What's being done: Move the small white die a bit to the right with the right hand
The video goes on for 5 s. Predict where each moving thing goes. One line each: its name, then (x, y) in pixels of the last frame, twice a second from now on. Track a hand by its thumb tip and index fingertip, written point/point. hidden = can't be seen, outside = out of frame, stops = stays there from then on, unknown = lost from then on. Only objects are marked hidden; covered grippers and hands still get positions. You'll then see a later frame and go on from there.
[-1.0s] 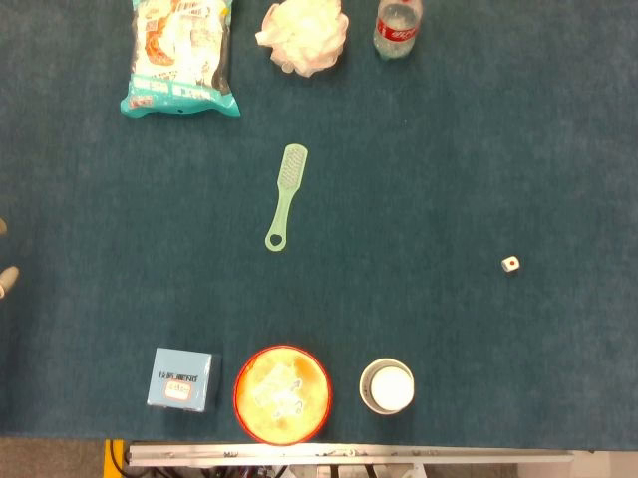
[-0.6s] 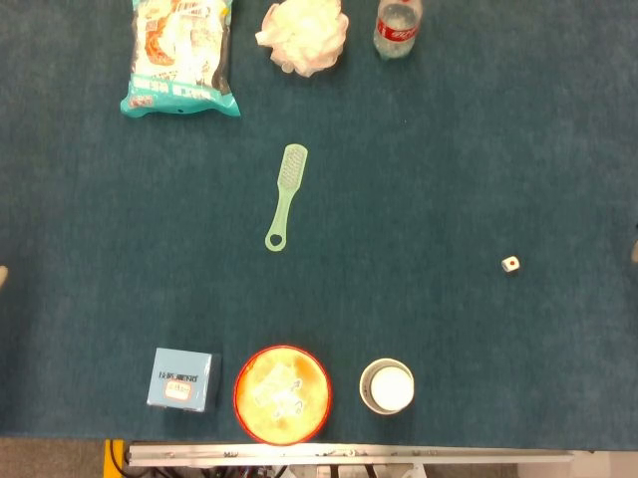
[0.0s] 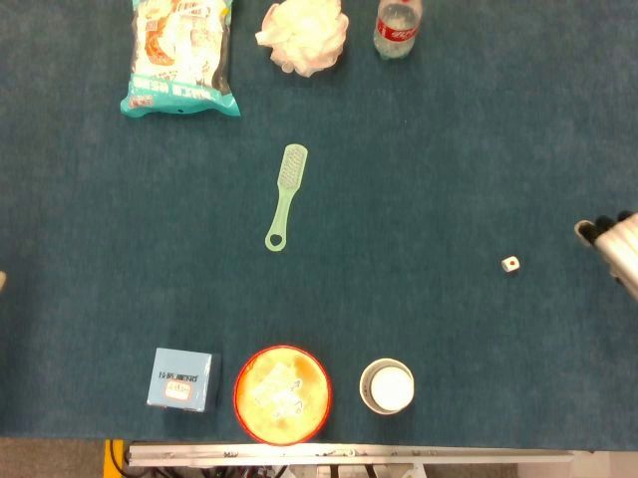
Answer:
right robot hand: (613, 269)/(580, 230) (558, 249)/(530, 225) (511, 263)/(493, 246) (503, 262)/(484, 253) (498, 268)/(476, 263) (500, 270)/(477, 266) (504, 267)/(483, 262) (508, 266)/(487, 262) (518, 263)/(497, 257) (529, 258)/(509, 251) (534, 258)/(513, 251)

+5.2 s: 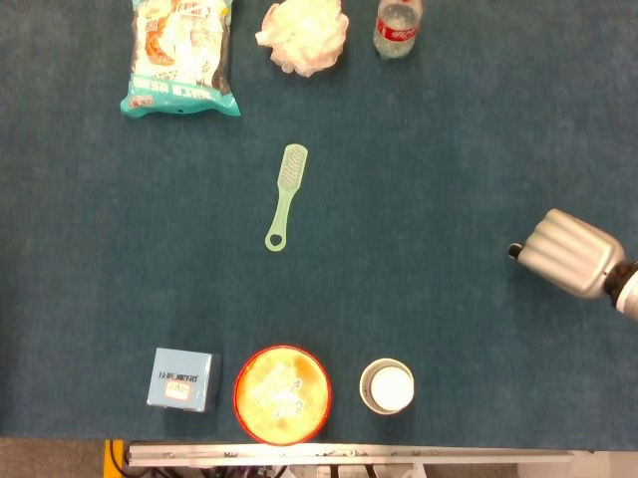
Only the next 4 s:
right robot hand: (534, 259)/(513, 252) (521, 260)/(500, 253) (524, 258)/(503, 250) (532, 255)/(512, 247) (549, 253)/(527, 245) (566, 254)/(540, 240) (588, 255)/(557, 232) outside outside

